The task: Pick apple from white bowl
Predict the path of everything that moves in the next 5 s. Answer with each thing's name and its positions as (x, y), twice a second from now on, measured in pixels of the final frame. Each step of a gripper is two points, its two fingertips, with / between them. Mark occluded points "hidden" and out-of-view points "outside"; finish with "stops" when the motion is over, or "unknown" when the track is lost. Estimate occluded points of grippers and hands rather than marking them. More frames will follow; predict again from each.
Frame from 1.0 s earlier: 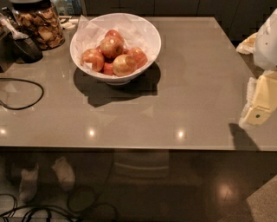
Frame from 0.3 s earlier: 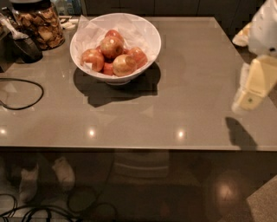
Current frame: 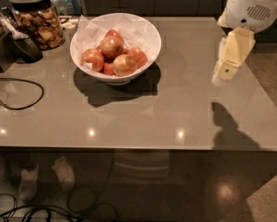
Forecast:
robot gripper: (217, 83)/(221, 60) (209, 80)/(213, 57) (186, 74)/(190, 52) (171, 71)/(173, 49) (159, 65)/(162, 44) (143, 56)/(145, 36) (129, 47)/(132, 29) (126, 45)/(129, 28) (121, 46)/(124, 29) (117, 48)/(119, 33) (112, 51)/(115, 36)

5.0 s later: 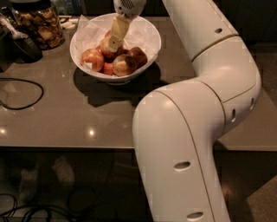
red-yellow apple: (112, 47) (112, 47) (112, 47) (112, 47) (111, 47) (111, 47) (110, 46) (109, 46) (107, 43) (106, 40) (103, 34)
robot gripper: (112, 51)/(115, 36) (110, 52)/(113, 37) (107, 53)/(111, 38) (108, 54)/(112, 39) (110, 56)/(113, 40) (110, 57)/(113, 41) (109, 56)/(112, 41) (107, 56)/(111, 41) (105, 52)/(109, 37) (104, 49)/(108, 34) (102, 44)/(106, 29)

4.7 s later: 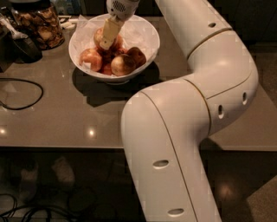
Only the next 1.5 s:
red-yellow apple: (105, 39) (101, 32) (97, 24) (95, 20)
robot gripper: (104, 48)/(107, 33) (101, 42)/(105, 26) (99, 36)/(102, 19) (97, 32)/(100, 15)

